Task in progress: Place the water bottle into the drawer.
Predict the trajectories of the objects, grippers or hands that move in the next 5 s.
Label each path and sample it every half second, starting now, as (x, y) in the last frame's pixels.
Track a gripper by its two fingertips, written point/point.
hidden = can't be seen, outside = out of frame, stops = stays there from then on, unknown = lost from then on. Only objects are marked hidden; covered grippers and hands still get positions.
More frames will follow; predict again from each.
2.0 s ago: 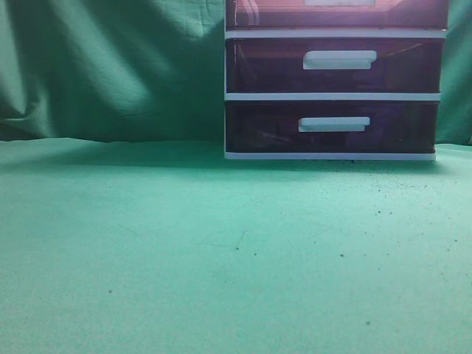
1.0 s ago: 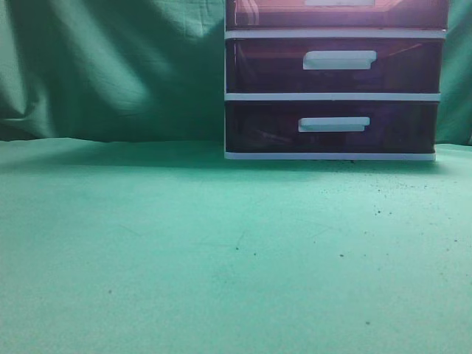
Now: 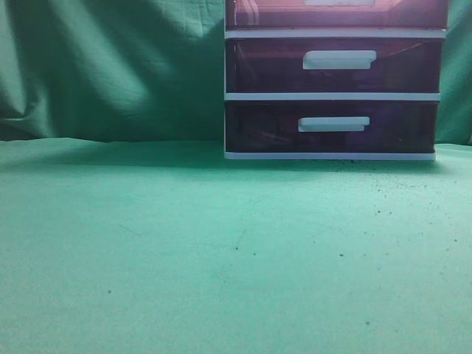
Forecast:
black gripper: outside outside outside outside outside outside outside outside outside (373, 28)/(344, 1) (402, 19)/(383, 0)

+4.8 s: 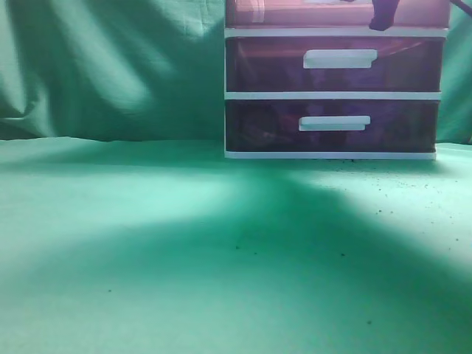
clear water bottle: hidden hidden hidden hidden hidden (254, 4) (271, 4) (345, 6) (353, 7) (345, 8) (333, 12)
translucent purple drawer: (337, 11) (348, 8) (350, 6) (350, 6) (350, 6) (350, 6) (350, 6) (350, 6) (350, 6) (346, 7) (341, 10)
black gripper: (376, 27)/(345, 1) (431, 11)/(425, 0) (443, 14)/(439, 0) (442, 14)/(438, 0) (441, 14)/(437, 0) (440, 14)/(437, 0) (439, 14)/(435, 0) (437, 14)/(434, 0) (436, 15)/(432, 0) (418, 9)/(414, 0) (395, 16)/(382, 0)

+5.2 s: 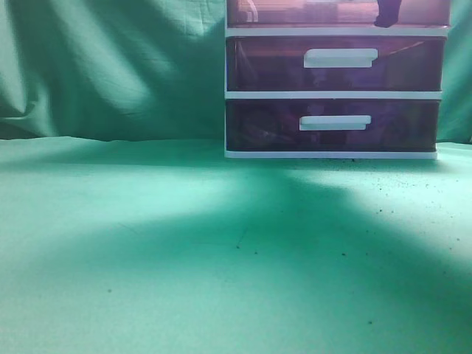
black gripper: (381, 24)/(361, 0) (372, 11)/(345, 1) (367, 15)/(330, 6) outside outside outside outside outside outside outside outside

